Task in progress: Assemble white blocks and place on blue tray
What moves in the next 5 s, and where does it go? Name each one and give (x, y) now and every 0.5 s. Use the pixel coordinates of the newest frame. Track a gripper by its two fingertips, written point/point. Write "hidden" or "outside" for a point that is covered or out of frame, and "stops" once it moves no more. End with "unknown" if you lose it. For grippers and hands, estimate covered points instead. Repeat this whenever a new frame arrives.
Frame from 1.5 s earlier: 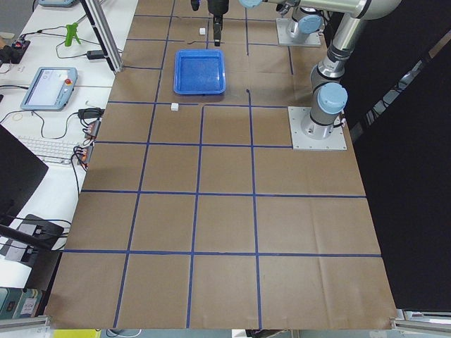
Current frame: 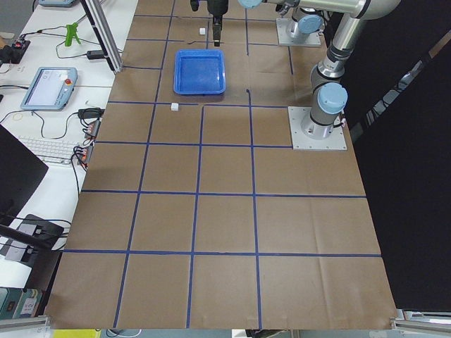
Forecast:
white block: (175, 107) (175, 107) (175, 107) (175, 107) (175, 107) (175, 107) (175, 106) (174, 104) (185, 88) (193, 78) (200, 70)
robot's left gripper: (217, 46)/(218, 33) (210, 51)/(211, 37) (192, 73)/(192, 59) (175, 93)/(176, 80) (169, 109)/(171, 96) (171, 113)/(173, 100) (173, 113)/(174, 104) (172, 108)/(173, 103) (181, 91)/(185, 87) (193, 74)/(199, 72) (197, 72)/(203, 71)
robot's right gripper: outside outside outside outside outside (198, 3)/(183, 3) (201, 16)/(186, 15) (207, 26)/(193, 25) (209, 30)/(195, 30) (211, 32)/(198, 32) (209, 32)/(199, 32)

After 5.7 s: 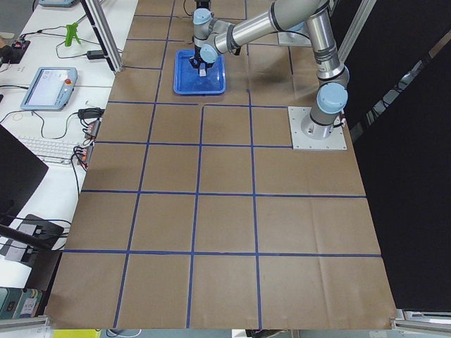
white block: hidden hidden hidden hidden (197, 23) (197, 31) (197, 42) (198, 57) (200, 68) (202, 70) (204, 71)
robot's left gripper: (199, 74)/(206, 73) (200, 74)/(206, 74) (201, 77)/(208, 76) (196, 68)/(211, 68) (203, 47)/(219, 46) (208, 38)/(223, 32) (206, 47)/(213, 35) (209, 49)/(213, 37) (211, 49)/(214, 36) stops
robot's right gripper: (206, 32)/(201, 32) (201, 25)/(195, 24) (201, 21)/(195, 20) (202, 22)/(196, 22) (201, 24)/(196, 24) (200, 31)/(194, 30) (201, 45)/(195, 45) (202, 63)/(196, 62) (204, 71)/(198, 70) stops

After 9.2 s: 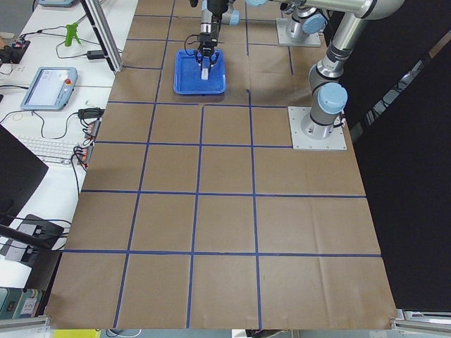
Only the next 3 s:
robot's right gripper: (210, 73)/(202, 72) (210, 73)/(202, 72) (208, 65)/(193, 62) (205, 45)/(191, 41) (204, 18)/(195, 11) outside outside

